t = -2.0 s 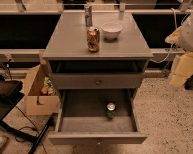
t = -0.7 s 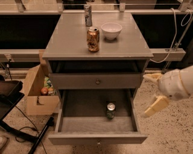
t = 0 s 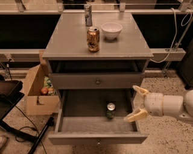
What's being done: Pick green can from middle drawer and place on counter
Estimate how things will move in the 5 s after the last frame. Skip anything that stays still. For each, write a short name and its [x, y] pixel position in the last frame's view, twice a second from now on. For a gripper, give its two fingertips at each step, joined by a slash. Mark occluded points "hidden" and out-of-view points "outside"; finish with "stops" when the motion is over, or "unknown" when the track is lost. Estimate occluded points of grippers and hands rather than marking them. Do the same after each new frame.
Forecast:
green soda can: [111, 111] [111, 111] [111, 111] [111, 111] [111, 111] [111, 111] [109, 113] [108, 115] [106, 112] [103, 94] [100, 75]
robot gripper: [124, 120]/[133, 87] [119, 120]/[127, 89] [113, 121]/[122, 92] [109, 121]/[117, 95] [106, 120]/[114, 96] [104, 120]/[113, 100] [105, 119]/[109, 109] [104, 119]/[107, 112] [103, 117]/[106, 110] [100, 99]/[103, 91] [96, 81]/[100, 72]

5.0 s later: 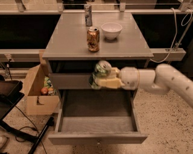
green soda can: [100, 75] [76, 43] [46, 29] [29, 28] [38, 38] [43, 38] [47, 38] [49, 36] [47, 39] [46, 42] [46, 42]
robot gripper: [96, 81]/[100, 72] [71, 51]/[77, 39] [40, 35]/[48, 25] [23, 33]/[31, 25] [33, 42]/[38, 34] [37, 42]/[43, 35] [42, 41]/[47, 34] [43, 40]/[49, 33] [42, 44]/[47, 36] [42, 47]/[47, 39] [42, 47]/[47, 39]

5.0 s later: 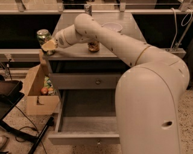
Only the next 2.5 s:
robot gripper: [42, 47]/[47, 39] [39, 51]/[47, 36] [36, 50]/[47, 33] [36, 45]/[46, 31] outside outside

